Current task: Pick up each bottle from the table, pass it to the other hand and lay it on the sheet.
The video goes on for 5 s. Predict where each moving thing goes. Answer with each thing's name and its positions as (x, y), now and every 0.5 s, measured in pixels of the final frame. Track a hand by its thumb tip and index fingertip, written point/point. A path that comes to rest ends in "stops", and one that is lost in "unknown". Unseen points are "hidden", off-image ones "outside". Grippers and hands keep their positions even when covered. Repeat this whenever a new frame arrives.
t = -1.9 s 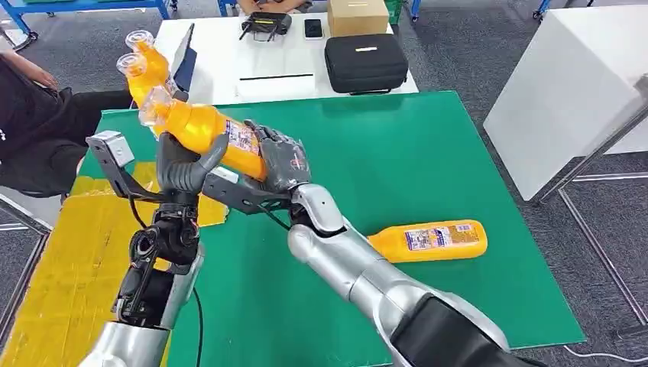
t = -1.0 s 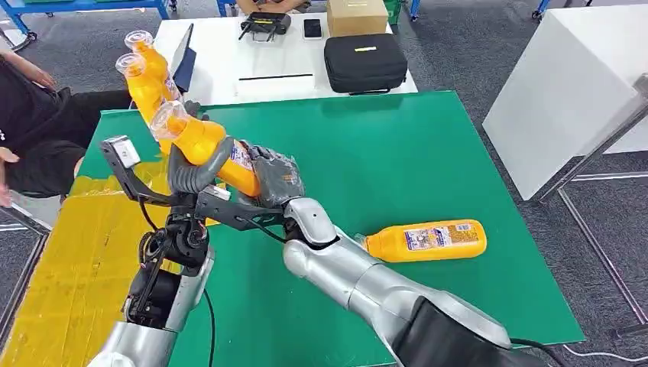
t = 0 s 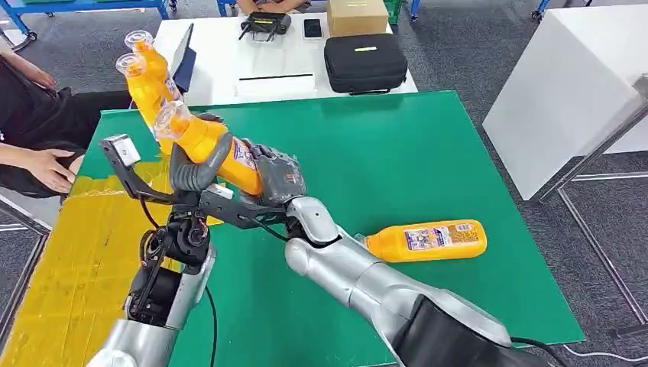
orange bottle: (213, 150) (213, 150) (213, 151) (191, 145) (100, 136) (66, 173) (112, 220) (136, 237) (145, 236) (142, 229) (90, 181)
left robot hand: (229, 135)/(221, 120) (229, 134)/(223, 121) (232, 137)/(225, 121) (212, 132)/(199, 117) (132, 124)/(109, 111) (114, 170)/(115, 142) (158, 222)/(161, 196) (192, 235)/(189, 206) (219, 222)/(206, 189) (141, 193)/(144, 158) (134, 189)/(140, 149)
right robot hand: (234, 183)/(241, 140) (233, 185)/(242, 138) (228, 189)/(242, 133) (234, 192)/(248, 136) (279, 206)/(293, 144) (328, 208)/(343, 143) (369, 200)/(383, 139) (397, 206)/(408, 154) (418, 221)/(423, 181) (448, 262)/(438, 217) (450, 262)/(439, 216)
human hand on the right: (74, 153)/(77, 178) (71, 156)/(73, 183) (70, 157)/(73, 183) (65, 154)/(68, 177) (31, 157)/(37, 174) (21, 191)/(25, 206) (23, 183)/(28, 209) (40, 182)/(40, 210) (66, 186)/(57, 211) (107, 199)/(84, 235) (73, 177)/(75, 216)
human hand on the left: (45, 84)/(55, 85) (45, 84)/(55, 85) (45, 84)/(55, 86) (50, 87)/(61, 88) (71, 94)/(86, 93) (91, 101)/(108, 100) (94, 102)/(112, 101) (98, 103)/(116, 103) (102, 104)/(120, 105) (99, 101)/(116, 100) (98, 101)/(115, 100)

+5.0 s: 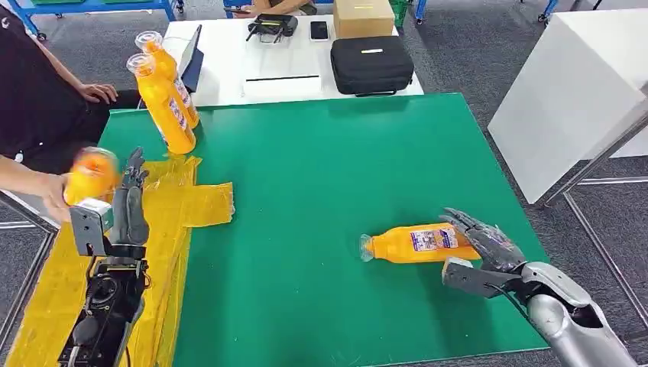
orange bottle: (90, 181) (82, 124) (113, 100) (114, 103) (112, 107) (112, 107) (116, 98) stops
orange bottle: (432, 243) (431, 242) (427, 239) (416, 235) (416, 233) (417, 233) (364, 170) (260, 127) (248, 142) (235, 158) (225, 171)
left robot hand: (134, 189)/(140, 149) (132, 189)/(138, 149) (127, 189)/(138, 148) (124, 168)/(137, 125) (124, 161)/(137, 118) (129, 160)/(143, 120) (148, 168)/(168, 138) (241, 161)/(217, 109) (220, 157)/(206, 111) (198, 153)/(196, 112) (181, 150)/(188, 113)
right robot hand: (450, 262)/(439, 216) (445, 259)/(440, 214) (433, 251)/(433, 207) (420, 245)/(414, 204) (422, 244)/(418, 211) (424, 245)/(421, 214) (370, 211)/(385, 171) (271, 176)/(287, 131) (263, 184)/(273, 139) (255, 191)/(260, 147) (250, 197)/(249, 154)
human hand on the right: (73, 177)/(75, 216) (86, 149)/(106, 165) (109, 114)/(130, 139) (110, 130)/(127, 145) (109, 138)/(126, 150) (111, 140)/(127, 151) (115, 132)/(131, 142) stops
human hand on the left: (98, 101)/(115, 100) (96, 101)/(113, 100) (92, 100)/(107, 100) (85, 111)/(100, 110) (82, 114)/(97, 113) (82, 115)/(98, 115) (89, 105)/(104, 104) (88, 100)/(103, 99) stops

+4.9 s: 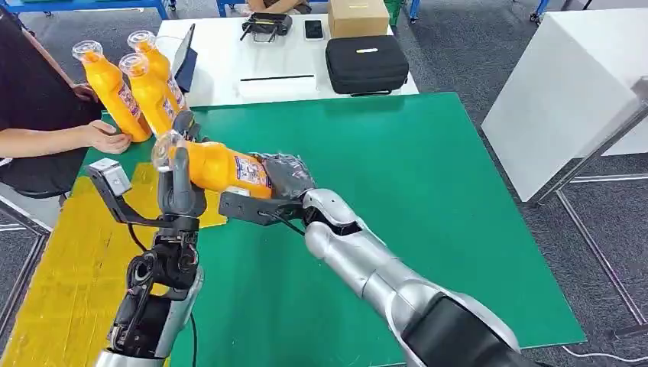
orange bottle: (225, 170) (227, 172) (230, 173) (229, 173) (230, 172) (231, 167) (238, 168) (244, 173) (244, 178) (241, 179) (238, 179)
left robot hand: (181, 149)/(187, 113) (179, 152)/(190, 114) (176, 154)/(192, 115) (214, 157)/(198, 113) (215, 155)/(209, 115) (218, 151)/(216, 112) (232, 152)/(223, 115) (245, 162)/(230, 122) (249, 168)/(233, 127) (246, 168)/(238, 132) (242, 166)/(243, 148)
right robot hand: (249, 197)/(249, 154) (255, 199)/(251, 153) (260, 201)/(252, 152) (257, 201)/(248, 152) (256, 199)/(249, 149) (255, 195)/(248, 144) (258, 195)/(253, 145) (260, 201)/(256, 152) (260, 206)/(257, 158) stops

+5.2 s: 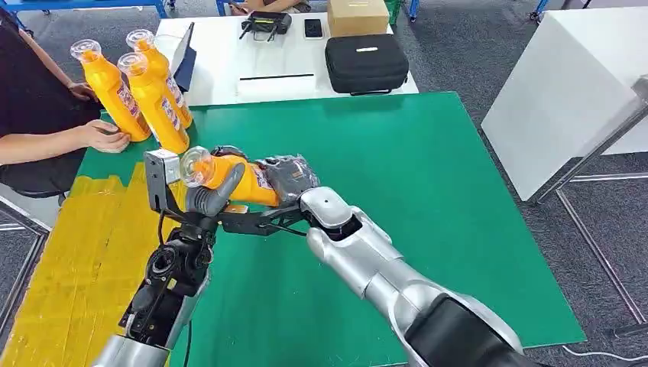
orange bottle: (237, 178) (235, 178) (233, 178) (220, 173) (199, 164) (141, 168) (114, 195) (140, 224) (159, 231) (166, 230) (174, 229)
left robot hand: (240, 165)/(244, 156) (240, 164)/(245, 157) (240, 163)/(246, 157) (226, 157)/(229, 150) (203, 148)/(202, 137) (143, 165)/(150, 138) (132, 198)/(141, 168) (173, 230)/(178, 204) (199, 238)/(197, 208) (213, 233)/(201, 195) (228, 227)/(206, 182)
right robot hand: (255, 206)/(254, 161) (249, 208)/(250, 157) (243, 211)/(246, 153) (243, 219)/(246, 160) (246, 230)/(248, 174) (260, 241)/(259, 179) (285, 237)/(284, 171) (305, 220)/(308, 157) (315, 213)/(320, 152) (320, 213)/(327, 154) (325, 213)/(335, 156)

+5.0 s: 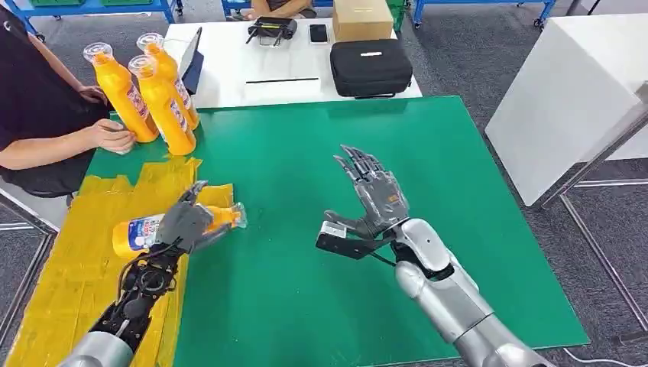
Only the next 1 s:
orange bottle: (174, 229) (178, 230) (160, 217)
left robot hand: (228, 227)/(206, 182) (165, 159)/(120, 108) (184, 159)/(157, 100)
right robot hand: (325, 213)/(335, 156) (350, 205)/(363, 154) (370, 188)/(375, 126)
human hand on the right: (124, 127)/(136, 136) (129, 179)/(132, 207) (124, 202)/(113, 233)

